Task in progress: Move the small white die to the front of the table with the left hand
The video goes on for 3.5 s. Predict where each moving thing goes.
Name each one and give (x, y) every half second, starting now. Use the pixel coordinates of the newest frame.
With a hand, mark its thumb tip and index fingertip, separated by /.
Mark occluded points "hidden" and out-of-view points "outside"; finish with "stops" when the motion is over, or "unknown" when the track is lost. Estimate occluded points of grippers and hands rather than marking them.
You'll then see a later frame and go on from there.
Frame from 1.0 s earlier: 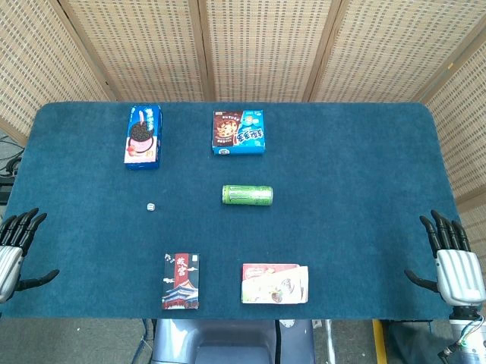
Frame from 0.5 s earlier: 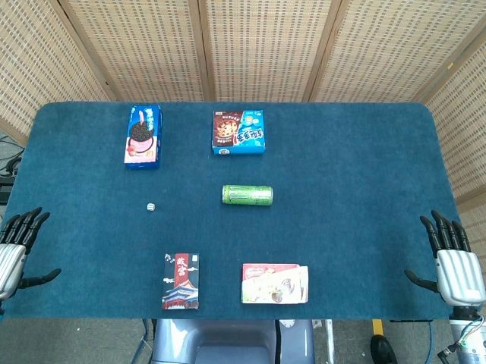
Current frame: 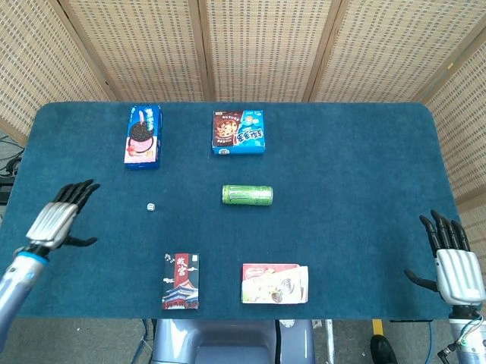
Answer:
small white die: (151, 207) (151, 207) (151, 207) (151, 207) (151, 205) (159, 198) (187, 218) (241, 243)
left robot hand: (97, 239)/(99, 185) (146, 218)/(151, 194) (154, 211)/(158, 198) (151, 210)/(153, 202) (151, 209)/(153, 201) (154, 200)/(157, 186) (145, 202)/(149, 148) (121, 211)/(119, 150)

